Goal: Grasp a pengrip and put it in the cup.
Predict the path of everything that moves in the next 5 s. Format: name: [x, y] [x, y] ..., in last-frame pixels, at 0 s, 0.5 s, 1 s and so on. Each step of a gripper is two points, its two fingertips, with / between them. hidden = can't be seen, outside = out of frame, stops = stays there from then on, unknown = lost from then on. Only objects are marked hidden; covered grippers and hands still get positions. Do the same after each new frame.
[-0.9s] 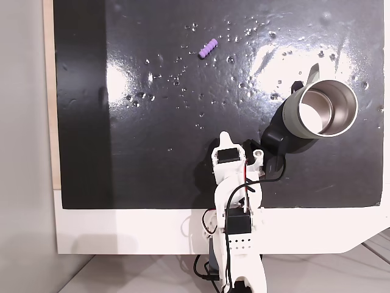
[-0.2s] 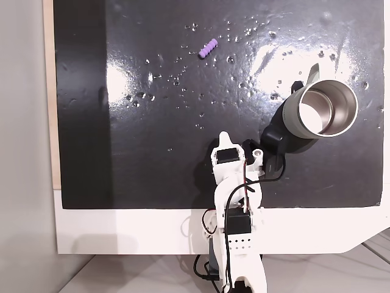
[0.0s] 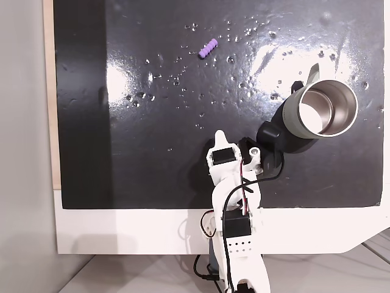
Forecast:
purple pen grip: [208, 48] [208, 48] [208, 48] [208, 48] [208, 48] [208, 48] hidden hidden hidden [343, 101] [340, 112]
gripper: [223, 131]/[223, 131] [206, 98]/[206, 98] [213, 54]/[210, 46] [236, 42]/[227, 24] [235, 51]/[220, 31] [222, 52]/[206, 34] [218, 54]/[216, 51] [210, 63]/[210, 62] [258, 60]/[257, 59] [355, 86]/[354, 85] [352, 101]/[351, 99]

